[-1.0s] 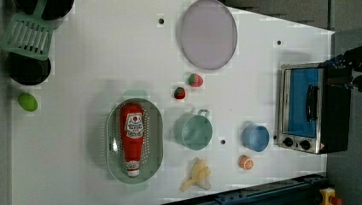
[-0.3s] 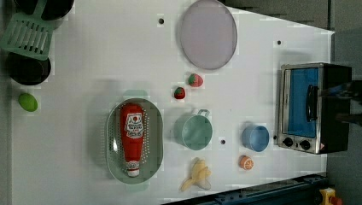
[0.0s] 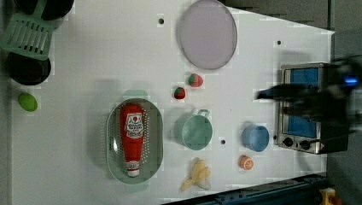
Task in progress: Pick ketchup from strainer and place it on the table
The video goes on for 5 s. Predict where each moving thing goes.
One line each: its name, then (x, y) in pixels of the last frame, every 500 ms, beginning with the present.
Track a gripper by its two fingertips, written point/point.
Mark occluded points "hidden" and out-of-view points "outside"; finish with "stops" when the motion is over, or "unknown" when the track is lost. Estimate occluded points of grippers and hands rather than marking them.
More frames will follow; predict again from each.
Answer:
red ketchup bottle: (132, 136) (132, 136) (132, 136) (132, 136) (132, 137) (132, 137) (146, 141) (174, 137) (228, 104) (265, 87) (270, 100)
black robot gripper: (256, 95)/(281, 110) (167, 136)/(194, 141) (137, 134)/(158, 142) (126, 127)/(148, 130) (121, 123)/(143, 125) (121, 124)/(143, 126) (135, 125)/(160, 129) (161, 117)/(188, 122) (218, 88)/(242, 93) (257, 73)/(277, 80) (265, 86)/(282, 94)

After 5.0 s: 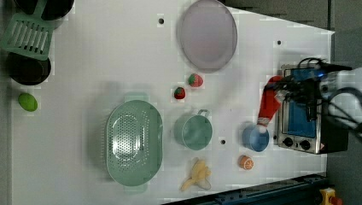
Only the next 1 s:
red ketchup bottle: (270, 101) (235, 113) (225, 118)
black robot gripper: (266, 87)/(282, 95) (229, 99)/(246, 106) (236, 95)/(251, 108)

